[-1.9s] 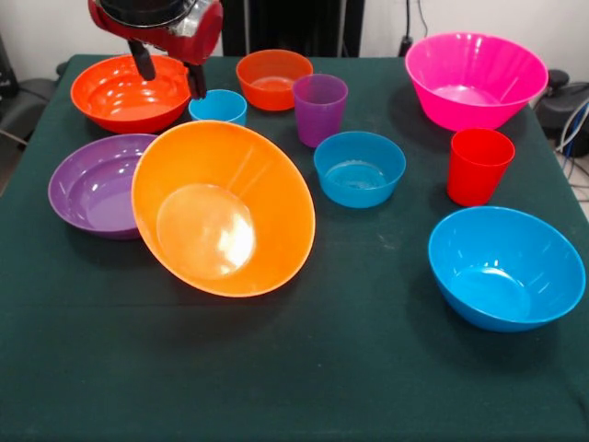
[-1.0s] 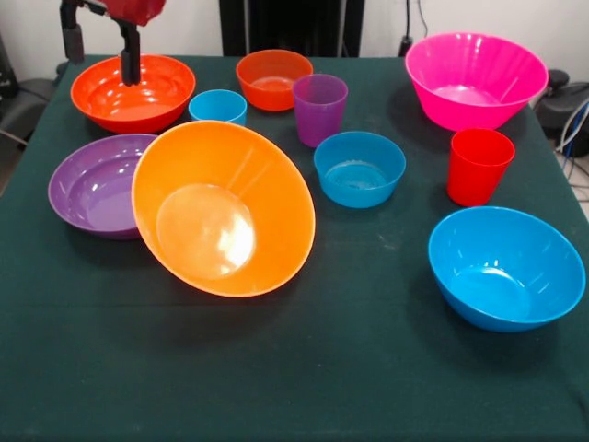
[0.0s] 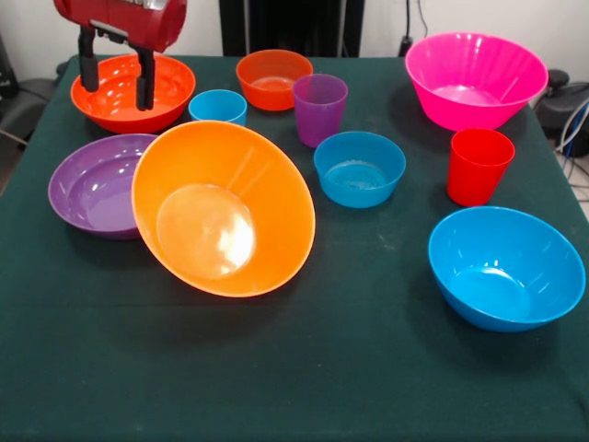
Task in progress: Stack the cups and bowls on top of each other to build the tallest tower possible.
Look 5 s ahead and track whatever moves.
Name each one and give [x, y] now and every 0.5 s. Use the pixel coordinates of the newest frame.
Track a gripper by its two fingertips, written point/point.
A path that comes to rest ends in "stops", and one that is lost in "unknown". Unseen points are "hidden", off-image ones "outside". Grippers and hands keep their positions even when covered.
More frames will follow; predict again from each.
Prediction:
gripper: [141, 107]/[102, 93] [156, 119]/[117, 106] [170, 143]/[132, 132] [183, 154]/[147, 144] [187, 153]/[151, 143] [186, 153]/[150, 143] [185, 151]/[149, 141] [178, 148]/[143, 137] [175, 147]/[139, 136] [175, 147]/[139, 136] [180, 152]/[146, 141]

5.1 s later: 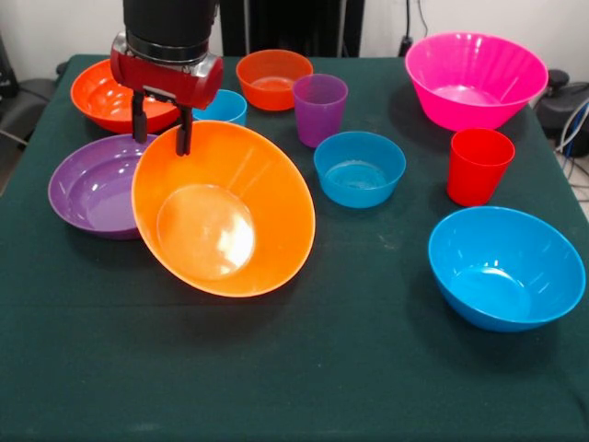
large orange bowl: [223, 208] [223, 201] [223, 201] [223, 201] [222, 189] [208, 157] [184, 145] [150, 131] [107, 89] [43, 52] [73, 59]
shallow purple bowl: [121, 186] [110, 181] stops
gripper: [174, 151]/[157, 146] [165, 152]/[165, 152] [166, 152]/[166, 152] [166, 152]/[166, 152] [160, 131]/[160, 131] [139, 93]/[139, 93] [87, 93]/[87, 93] [65, 60]/[65, 60] outside outside [29, 4]/[29, 4]

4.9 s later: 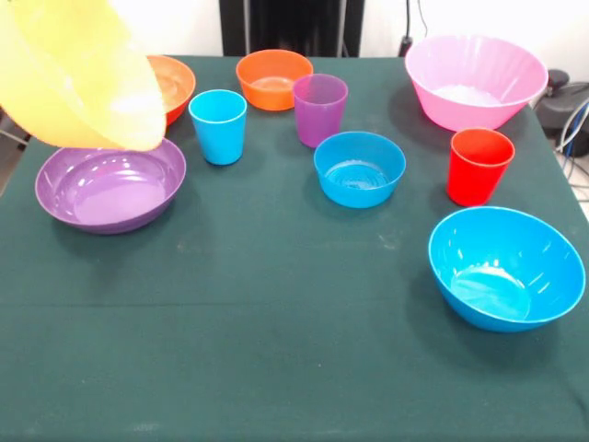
large orange bowl: [68, 57] [94, 66] [105, 71] [124, 76] [120, 70] [99, 33] [92, 6] [94, 12] [100, 40] [106, 66] [110, 82]
gripper: outside [46, 12]/[46, 12] [72, 25]/[72, 25] [116, 45]/[116, 45] [126, 32]/[126, 32] outside outside outside outside outside [133, 9]/[133, 9]

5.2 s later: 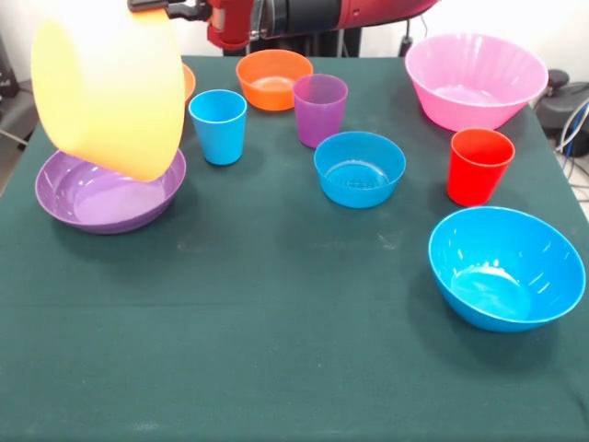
large orange bowl: [111, 86] [114, 88] [123, 94] [130, 104] [134, 114] [137, 118] [124, 127] [94, 144] [109, 154] [156, 157] [164, 158]
shallow purple bowl: [110, 181] [110, 181] [110, 181] [110, 181] [110, 181] [111, 181] [112, 181] [110, 184] [122, 184] [144, 181] [153, 179]
gripper: [135, 17]/[135, 17] [138, 21]/[138, 21] [145, 28]/[145, 28] [150, 41]/[150, 41] [154, 50]/[154, 50] [164, 55]/[164, 55] [163, 55]/[162, 53] [177, 115]/[165, 89] [222, 196]/[199, 178] [250, 222]/[223, 206] [257, 228]/[228, 212]

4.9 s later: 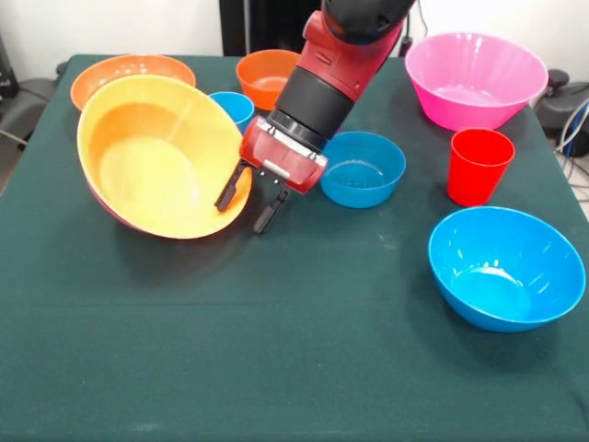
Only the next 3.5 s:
large orange bowl: [163, 157] [170, 160] [186, 166] [192, 180] [214, 186] [231, 187] [218, 181] [211, 182]
shallow purple bowl: [153, 180] [156, 177] [165, 173] [166, 175] [160, 179] [100, 186] [100, 184] [94, 183]
gripper: [256, 228]/[228, 212] [256, 231]/[227, 215] [254, 240]/[225, 226] [256, 247]/[226, 238] [278, 251]/[249, 243] [308, 251]/[278, 246] [349, 252]/[317, 254] [350, 246]/[317, 248]

